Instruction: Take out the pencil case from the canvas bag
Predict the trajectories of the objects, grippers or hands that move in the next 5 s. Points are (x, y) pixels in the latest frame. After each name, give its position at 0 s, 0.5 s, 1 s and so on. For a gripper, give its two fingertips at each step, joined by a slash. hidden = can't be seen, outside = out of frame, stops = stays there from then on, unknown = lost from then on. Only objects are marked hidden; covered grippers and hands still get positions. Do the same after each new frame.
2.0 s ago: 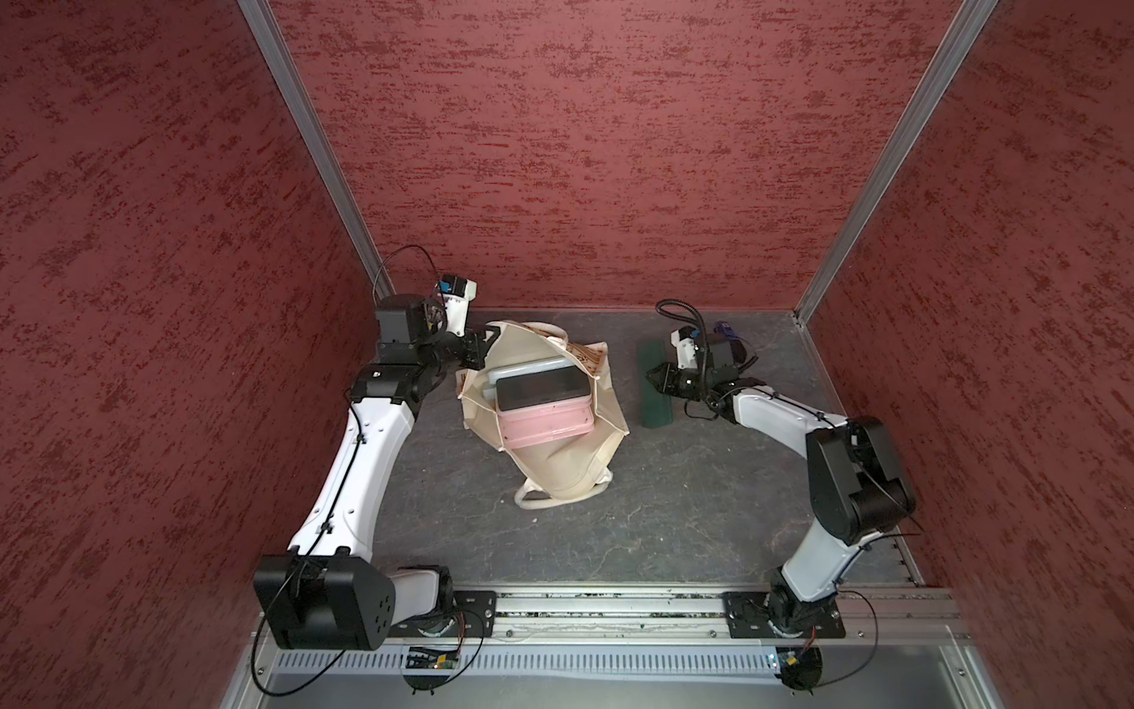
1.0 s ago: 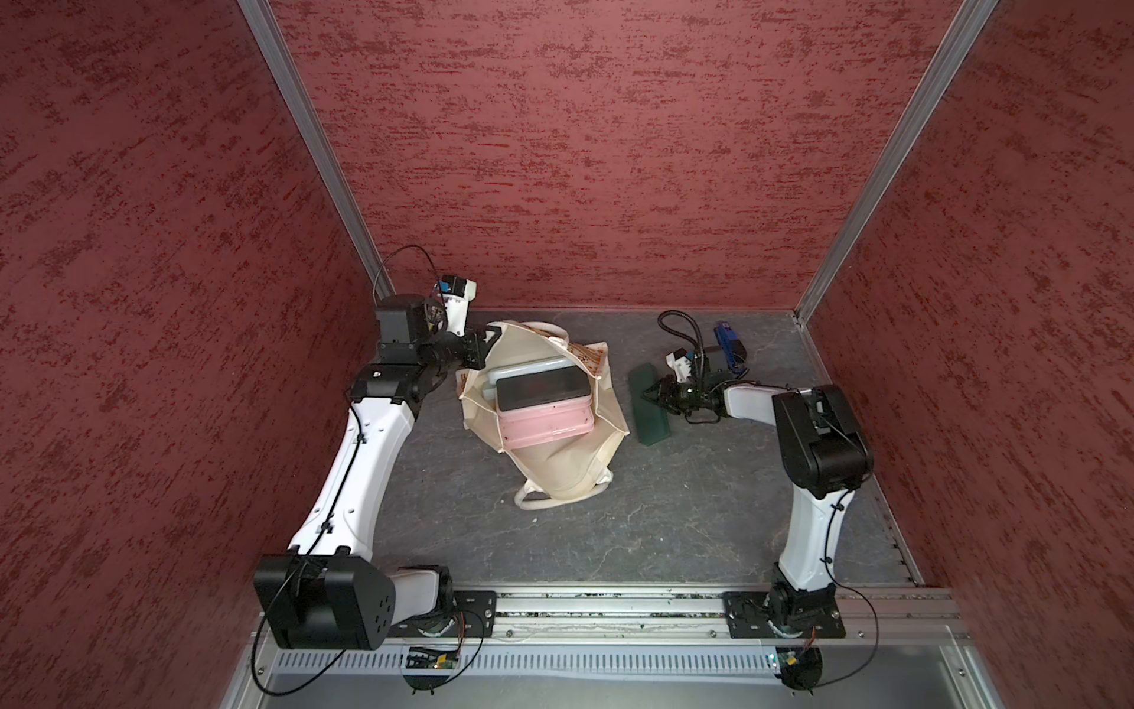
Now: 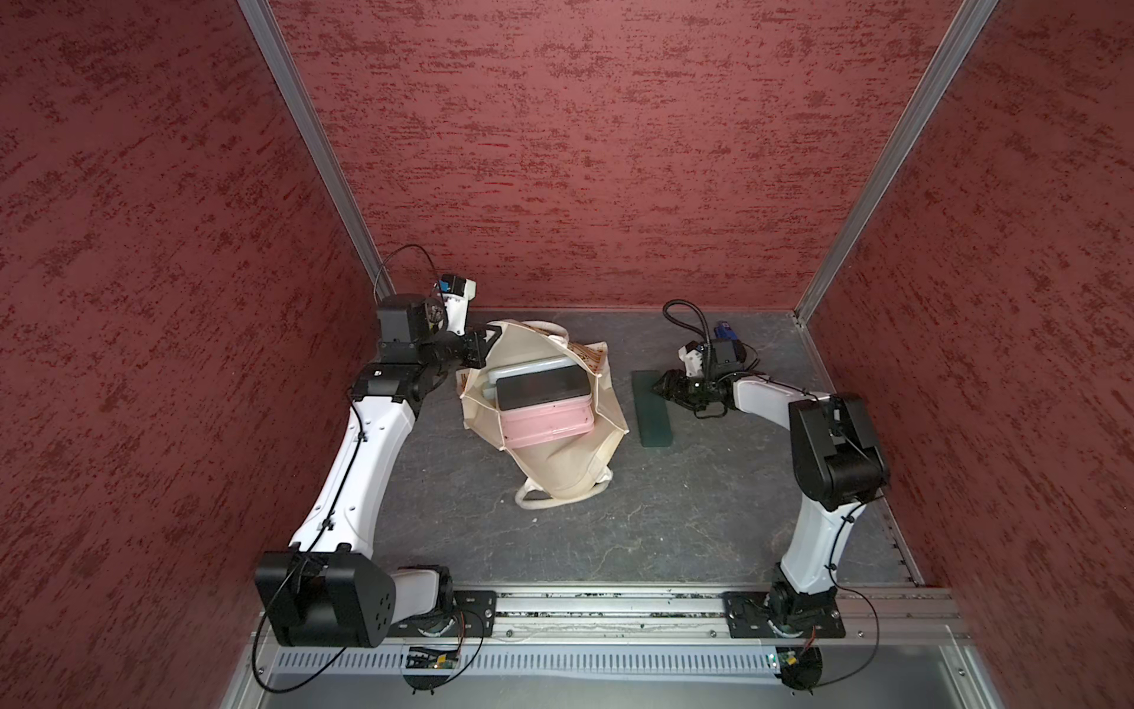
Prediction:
robot's left gripper: (498, 330)/(500, 330) (498, 329)/(500, 330) (498, 328)/(500, 328) (498, 327)/(500, 327) (498, 326)/(500, 327) (498, 326)/(500, 326) (509, 327)/(511, 327) (511, 326)/(513, 326) (513, 326)/(514, 326) (519, 325)/(521, 325) (524, 328)/(525, 327)
robot's right gripper: (652, 388)/(669, 395) (655, 366)/(673, 369) (623, 390)/(642, 377) (588, 401)/(606, 372) (551, 431)/(563, 398) (539, 444)/(547, 413) (538, 443)/(549, 414) (543, 436)/(554, 407) (548, 437)/(556, 411) (550, 452)/(555, 423) (547, 437)/(551, 409)

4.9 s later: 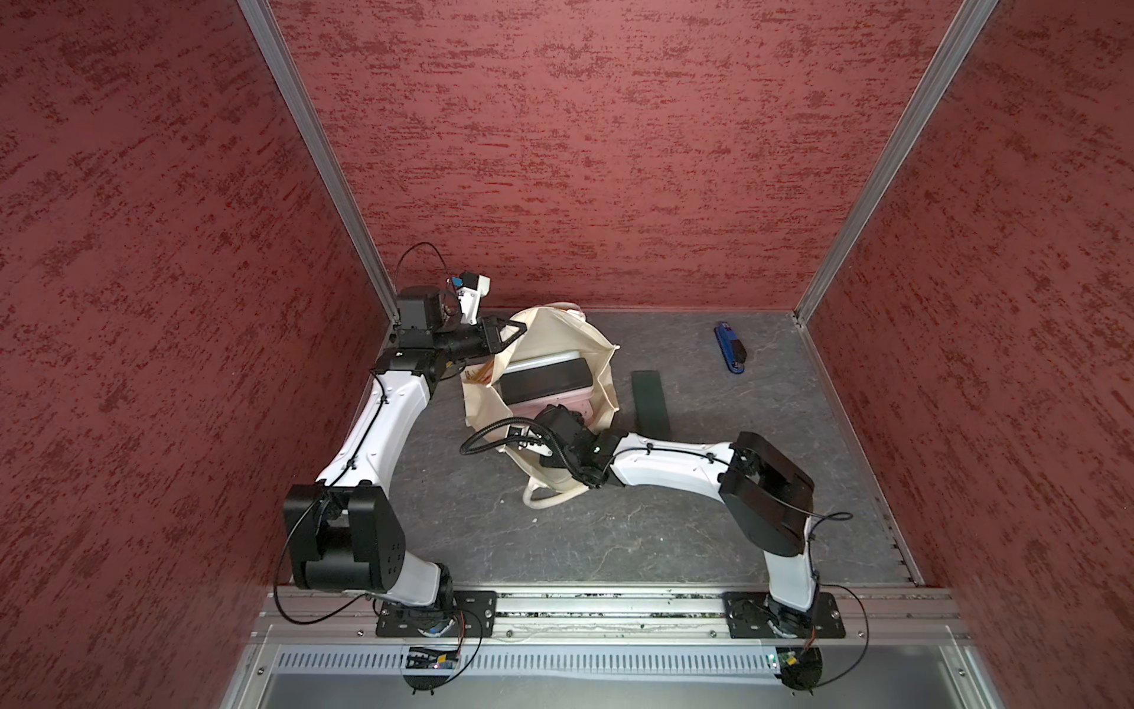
pink pencil case: (549, 408) (547, 404) (547, 404) (547, 402) (547, 404) hidden hidden (544, 393) (543, 393) (536, 393) (550, 365)
black pencil case: (546, 379) (544, 376) (544, 376) (547, 376) (547, 378) (546, 386) (546, 397) (546, 406) stops
pink pencil case: (549, 418) hidden hidden hidden hidden hidden hidden hidden hidden (542, 388) (541, 386)
robot's left gripper: (525, 328)/(526, 327) (515, 325)/(516, 325) (515, 325)/(516, 325) (520, 322)/(521, 322) (513, 332)/(515, 331) (509, 332)/(510, 332) (509, 332)/(510, 332) (509, 332)/(510, 331) (505, 331)/(506, 330) stops
robot's right gripper: (548, 443)/(553, 414) (549, 424)/(552, 405) (543, 424)/(545, 405) (545, 421)/(546, 407) (546, 426)/(548, 413) (545, 425)/(548, 412) (538, 433)/(541, 420) (538, 439)/(542, 423) (539, 432)/(542, 420) (548, 413)/(553, 401) (561, 392)/(569, 379)

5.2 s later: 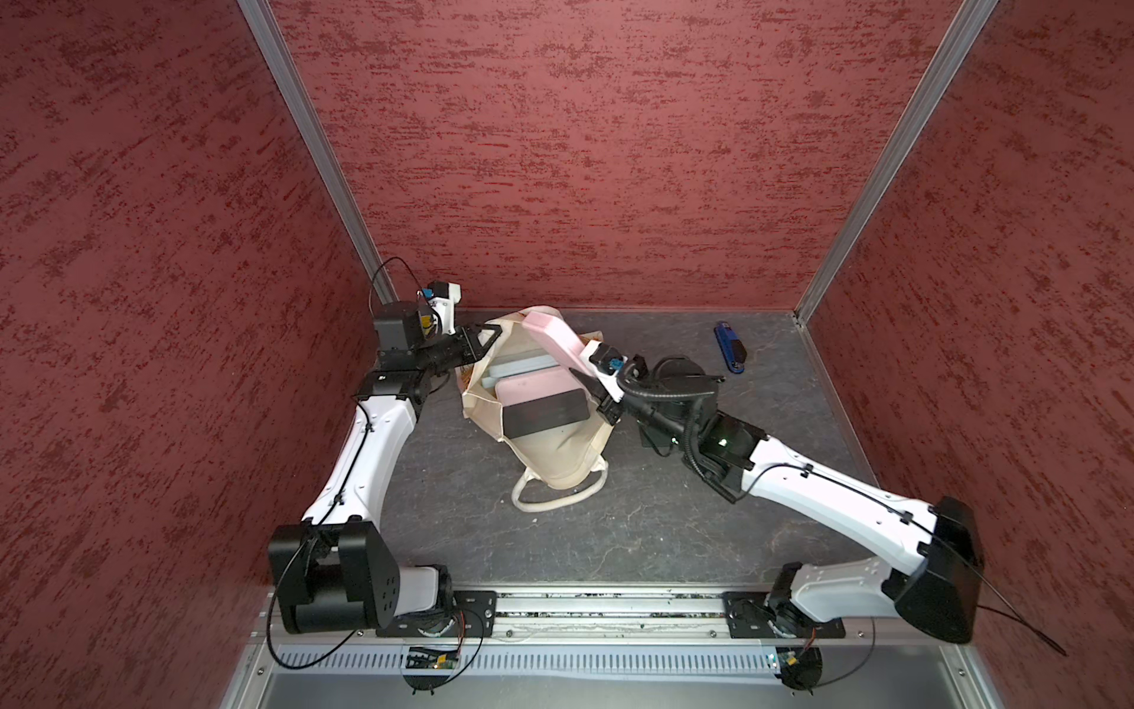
pink pencil case: (562, 346) (641, 322) (700, 341) (708, 382) (698, 397) (695, 398) stops
robot's right gripper: (572, 368)/(582, 356) (640, 327)/(653, 321) (692, 346)/(703, 345) (701, 383)/(711, 385) (690, 398)/(698, 401) (687, 399)/(695, 402) (688, 398)/(704, 404) (692, 392)/(713, 399) (685, 375)/(708, 380) (626, 337)/(648, 330) (564, 388)/(579, 353)

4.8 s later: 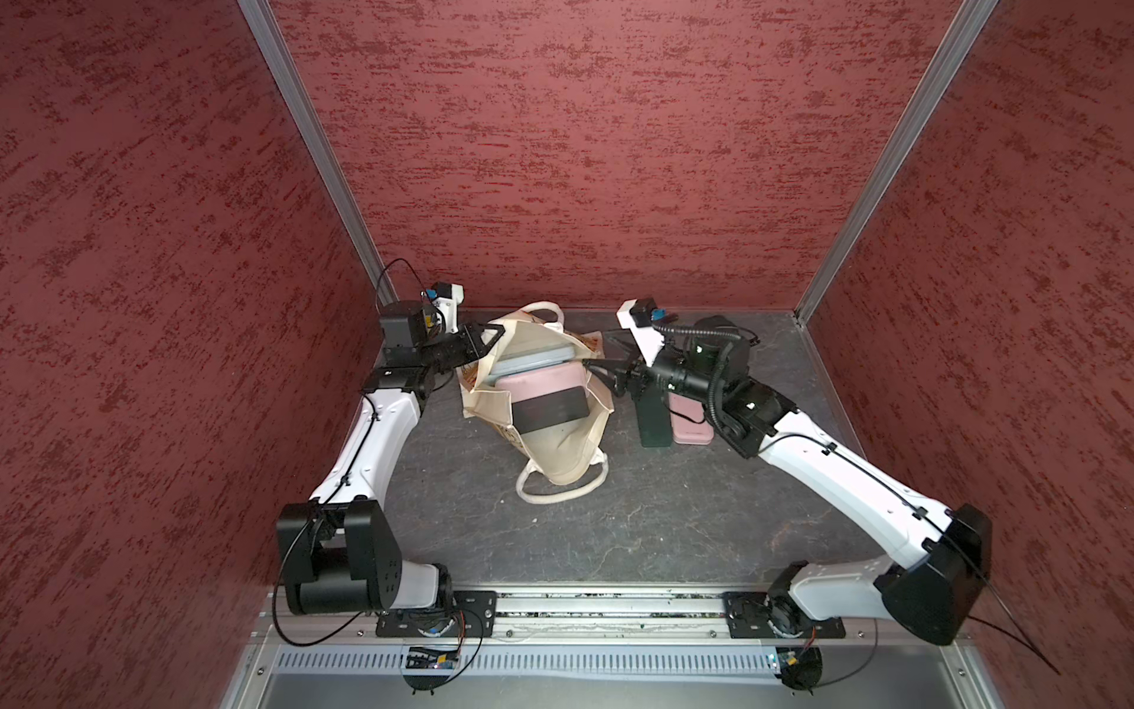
robot's right gripper: (584, 361)/(603, 335) (545, 411)/(557, 375) (534, 436)/(544, 401) (539, 434)/(551, 400) (534, 433)/(545, 399) (537, 422)/(550, 388) (533, 419)/(550, 389) (533, 426)/(548, 399) (530, 445)/(543, 416) stops

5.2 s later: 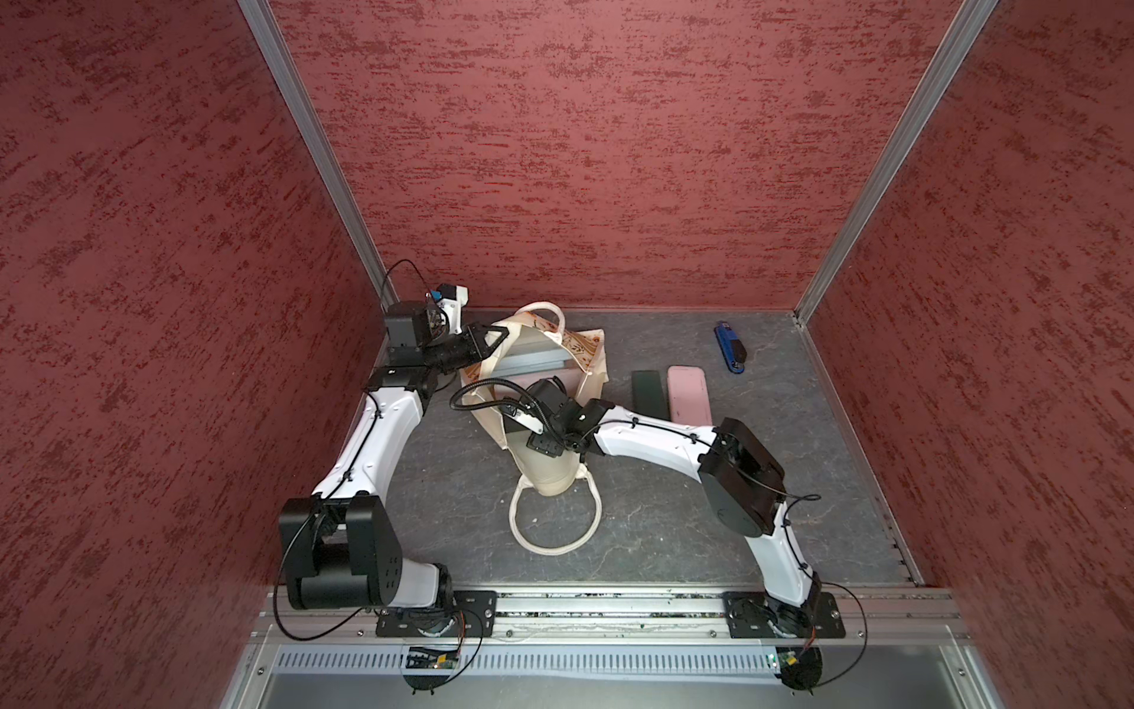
black pencil case: (542, 413) (542, 413) (542, 413) (538, 415) (537, 415) (537, 417) (537, 417) (538, 416) (535, 407) (533, 384) (544, 352)
robot's right gripper: (536, 439)/(548, 410) (541, 439)/(552, 409) (535, 431)/(547, 399) (532, 432)/(544, 399) (533, 434)/(540, 410) (534, 436)/(540, 414) (533, 429)/(537, 415) (538, 429)/(541, 419) (539, 419)/(543, 408) (534, 401)/(541, 390) (538, 372)/(547, 361)

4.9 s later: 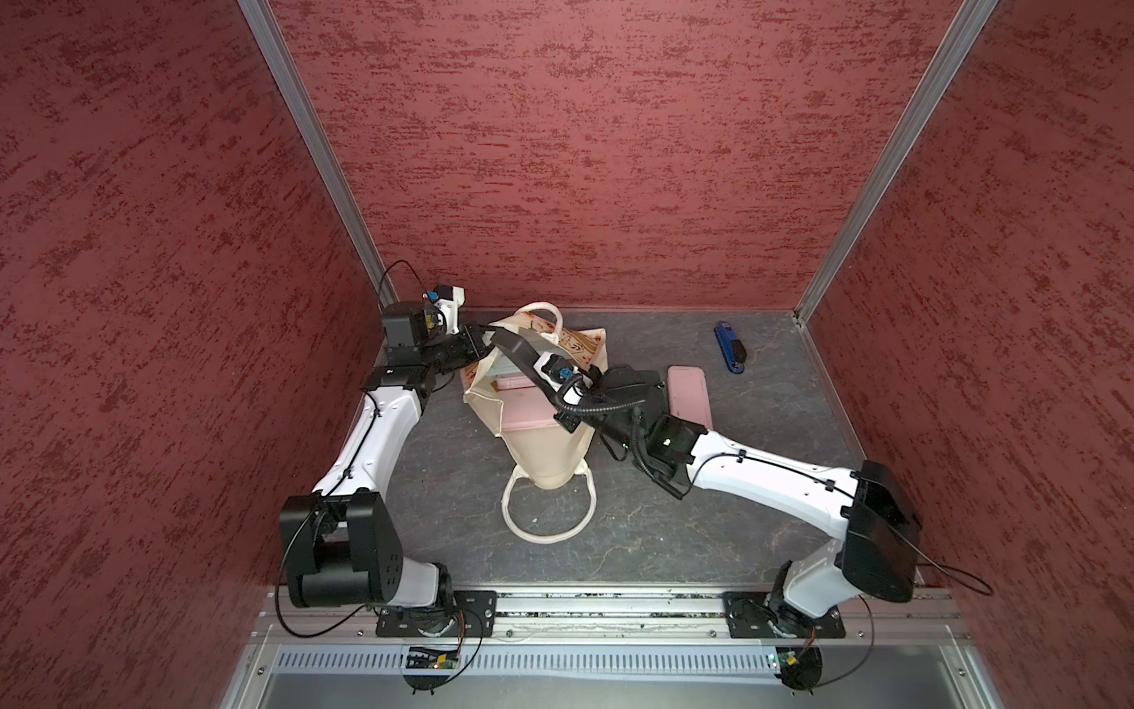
black pencil case: (530, 360) (584, 332) (648, 314) (715, 329) (742, 369) (747, 392) (738, 396) (737, 402) (735, 408) stops
robot's right gripper: (533, 381)/(541, 370) (567, 341)/(578, 331) (644, 313)/(656, 309) (711, 334)/(721, 336) (738, 367)/(745, 371) (742, 392)/(749, 397) (735, 391)/(742, 396) (733, 399)/(742, 405) (741, 393)/(759, 404) (748, 379)/(768, 389) (687, 363)/(707, 361)

